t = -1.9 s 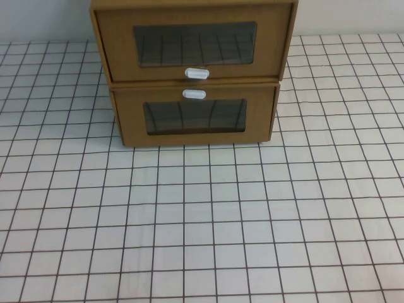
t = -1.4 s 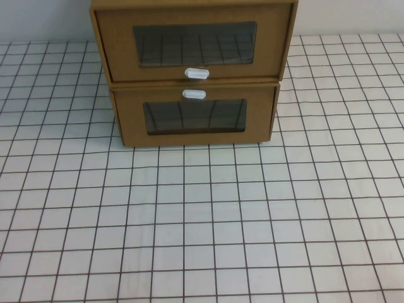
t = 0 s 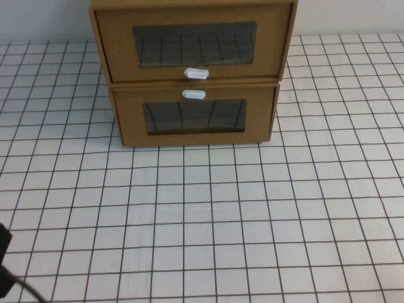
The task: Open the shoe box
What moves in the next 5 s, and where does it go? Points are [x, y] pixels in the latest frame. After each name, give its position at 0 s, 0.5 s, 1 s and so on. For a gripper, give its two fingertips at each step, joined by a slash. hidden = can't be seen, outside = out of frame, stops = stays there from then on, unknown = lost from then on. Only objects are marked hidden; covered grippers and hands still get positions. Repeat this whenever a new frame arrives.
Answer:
brown cardboard shoe box drawer: [195, 40] [195, 40] [195, 41] [195, 41] [196, 42] [196, 42] [196, 42] [196, 42] [197, 45] [197, 48] [198, 49]
left gripper: [2, 225]/[11, 234] [73, 51]/[75, 63] outside outside outside outside outside outside outside outside outside
right gripper: outside outside outside outside outside outside outside [345, 151]/[345, 139] [247, 137]/[260, 119] [195, 114]/[212, 93] [189, 98]/[204, 82]

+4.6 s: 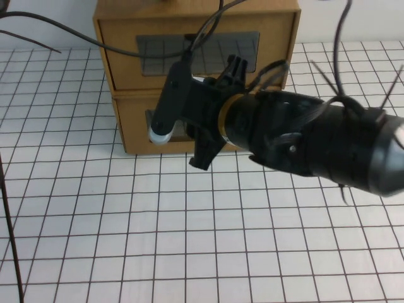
brown cardboard shoe box drawer: [198, 49] [198, 49] [198, 49] [198, 49] [198, 50] [198, 52] [197, 66] [200, 86] [201, 94] [199, 101] [197, 104]
right gripper: [188, 109]/[206, 88] [189, 96]/[204, 80] [189, 91]/[202, 77] [188, 88]/[199, 75] [190, 90]/[199, 79] [193, 94]/[200, 83] [193, 122]/[200, 112] [196, 167]/[201, 155] [196, 185]/[201, 174] [194, 196]/[201, 185] [205, 216]/[217, 201]

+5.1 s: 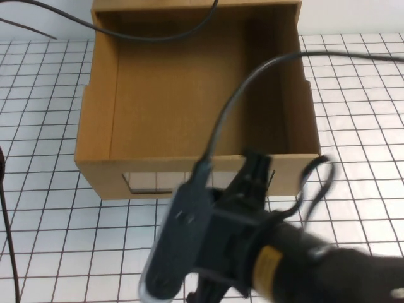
right gripper: [208, 221]/[221, 205] [324, 158]/[317, 145] outside outside outside outside outside outside outside outside outside

